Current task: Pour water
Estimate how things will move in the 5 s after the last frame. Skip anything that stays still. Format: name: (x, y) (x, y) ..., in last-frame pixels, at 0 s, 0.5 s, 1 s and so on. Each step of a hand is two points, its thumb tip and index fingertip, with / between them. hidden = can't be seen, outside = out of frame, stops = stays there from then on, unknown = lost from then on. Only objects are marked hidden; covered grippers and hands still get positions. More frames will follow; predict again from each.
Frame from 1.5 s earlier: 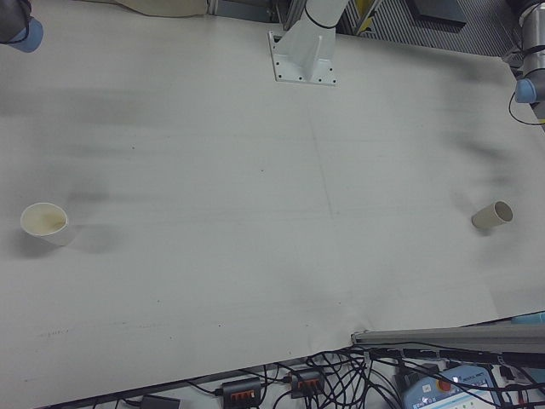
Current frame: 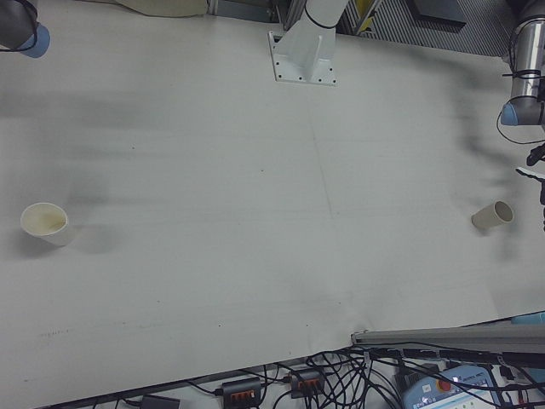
right robot hand: (517, 170)/(543, 228) (504, 177)/(536, 236) (492, 183)/(528, 244) (482, 186)/(517, 246) (475, 187)/(505, 243) (475, 187)/(491, 231) (475, 189)/(481, 223) (471, 196)/(481, 223) (476, 195)/(486, 218) (479, 194)/(489, 216) (481, 196)/(492, 220)

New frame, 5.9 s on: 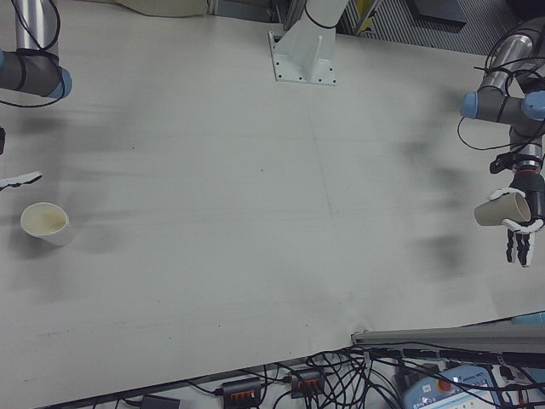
white paper cup: (47, 224) (47, 224) (47, 224) (47, 224) (48, 224) (51, 222) (53, 219) (53, 212) (62, 185) (64, 175) (69, 165)
beige paper cup: (502, 210) (502, 211) (501, 213) (501, 214) (501, 216) (500, 218) (500, 219) (497, 220) (454, 211) (394, 185) (335, 161)
left robot hand: (41, 175)/(0, 264) (45, 175)/(0, 265) (53, 178)/(3, 269) (66, 185)/(10, 277) (76, 193)/(20, 278) (78, 204)/(38, 263) (79, 212)/(52, 249) (77, 207)/(50, 242) (79, 182)/(65, 196) (81, 173)/(66, 183) (86, 163)/(69, 171)
right robot hand: (489, 198)/(502, 222) (488, 200)/(502, 224) (488, 202)/(502, 225) (487, 203)/(502, 227) (487, 205)/(501, 228) (487, 207)/(501, 230) (487, 208)/(500, 231) (484, 208)/(497, 231) (442, 199)/(452, 222) (382, 174)/(385, 192) (323, 149)/(319, 164)

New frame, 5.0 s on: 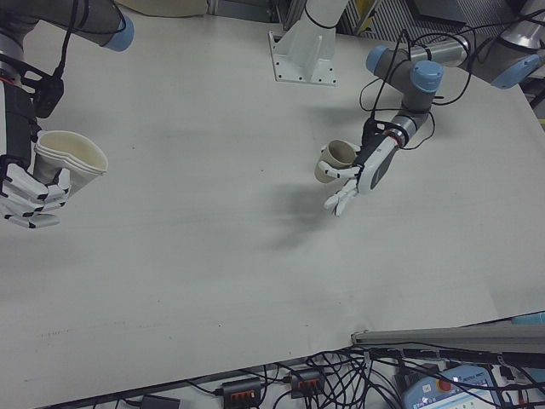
white paper cup: (66, 165) (125, 161) (184, 157) (229, 152) (223, 145) (217, 139) (213, 134) hidden hidden hidden hidden
beige paper cup: (336, 161) (316, 163) (296, 165) (280, 166) (282, 166) (283, 166) (296, 169) (352, 190) (409, 210) (453, 222) (481, 222)
left robot hand: (83, 164)/(66, 171) (142, 155)/(135, 170) (201, 147)/(204, 169) (246, 139)/(257, 168) (240, 131)/(250, 162) (234, 124)/(243, 157) (230, 118)/(238, 153) outside outside outside (12, 208)/(0, 256)
right robot hand: (324, 149)/(320, 164) (309, 149)/(300, 167) (294, 149)/(280, 170) (283, 149)/(265, 172) (285, 148)/(266, 171) (286, 147)/(267, 170) (298, 151)/(280, 173) (347, 174)/(339, 195) (397, 197)/(399, 217) (437, 211)/(446, 230) (465, 212)/(476, 230)

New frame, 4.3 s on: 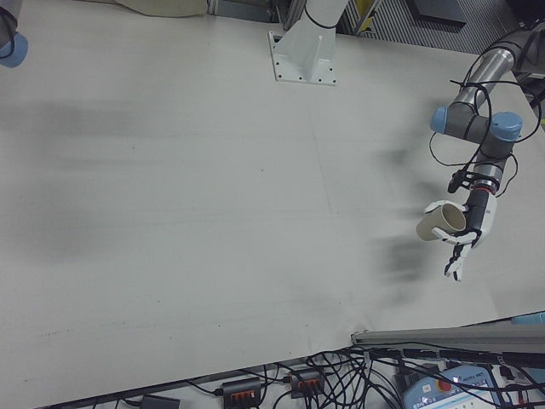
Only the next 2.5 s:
beige paper cup: (441, 222) (469, 222) (487, 221) stops
right robot hand: (425, 210)/(433, 230) (453, 212)/(463, 230) (471, 212)/(483, 229) (475, 210)/(484, 227) (475, 203)/(487, 234) (475, 195)/(491, 243)

